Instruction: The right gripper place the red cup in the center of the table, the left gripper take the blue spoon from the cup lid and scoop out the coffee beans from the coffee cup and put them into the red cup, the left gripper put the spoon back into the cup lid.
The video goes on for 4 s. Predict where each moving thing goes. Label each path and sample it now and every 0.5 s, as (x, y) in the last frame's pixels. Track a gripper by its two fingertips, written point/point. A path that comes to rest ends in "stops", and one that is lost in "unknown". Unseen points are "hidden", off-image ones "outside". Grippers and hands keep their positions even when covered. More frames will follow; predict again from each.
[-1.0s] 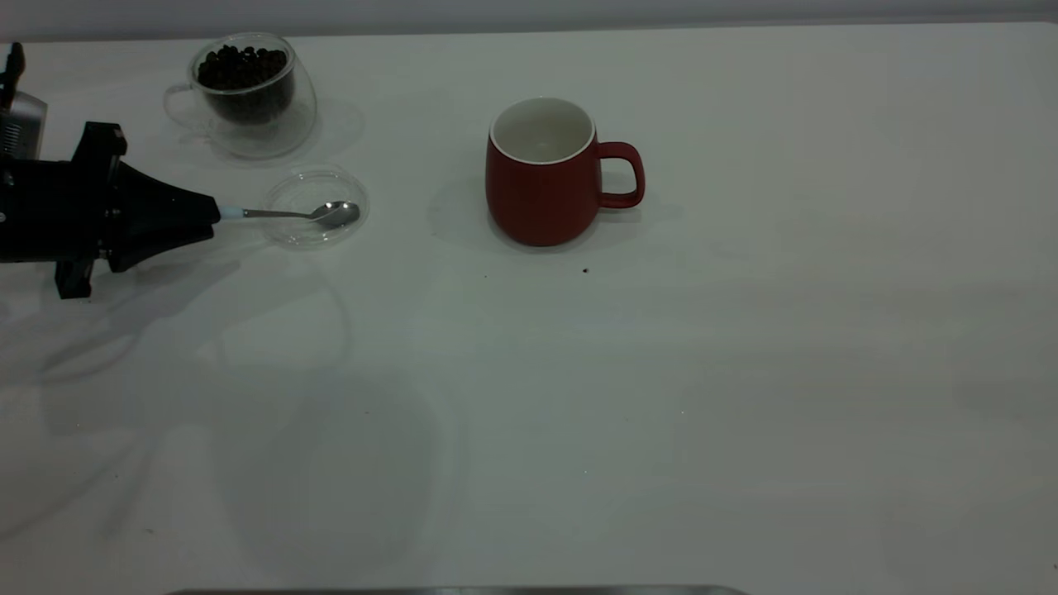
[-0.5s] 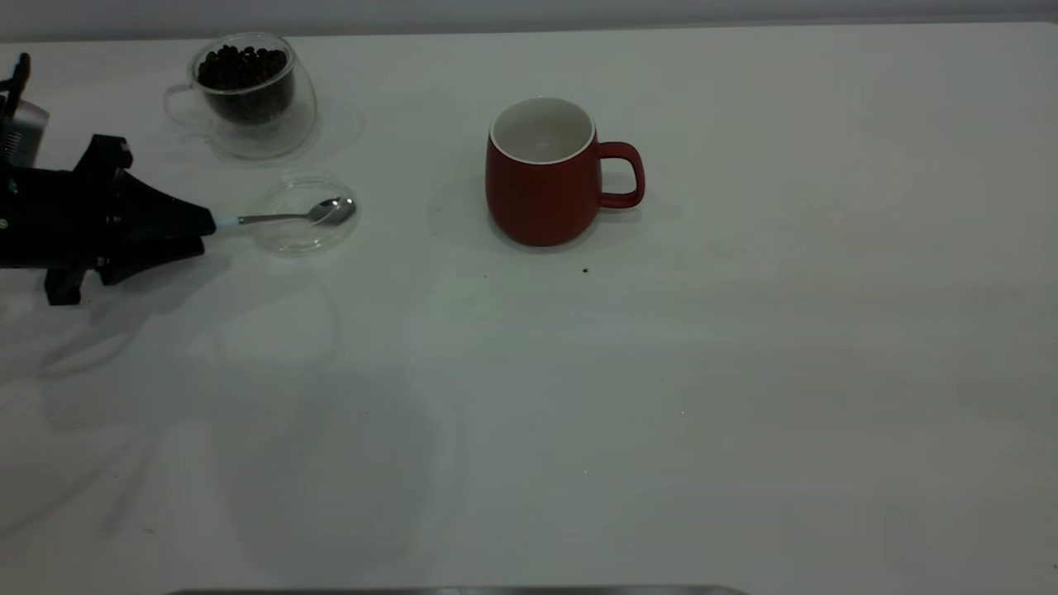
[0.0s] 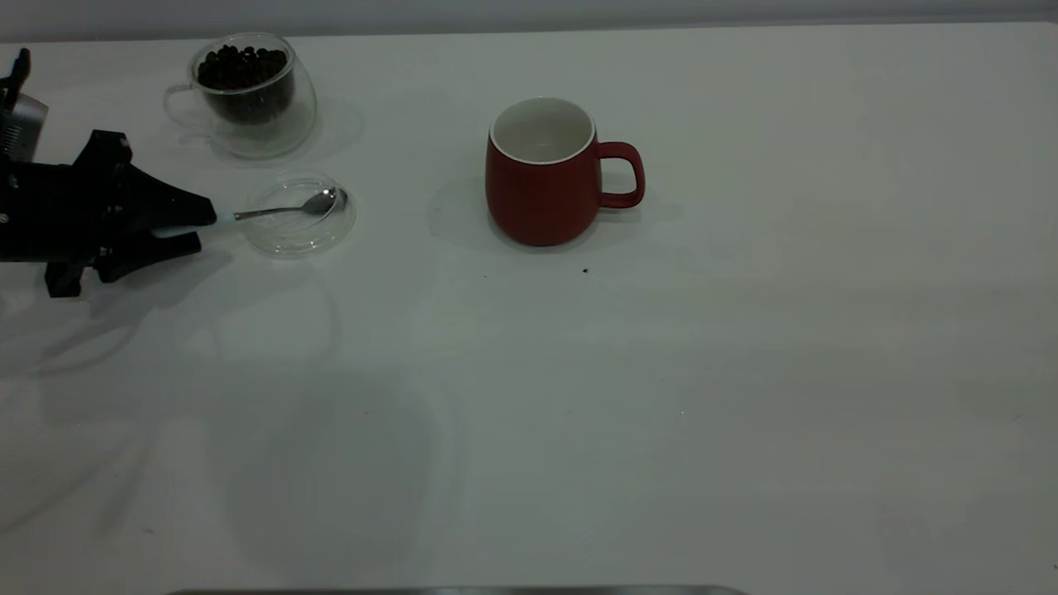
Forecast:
robot's left gripper: (198, 244)/(212, 215) (140, 232)/(154, 186) outside outside outside outside outside outside outside

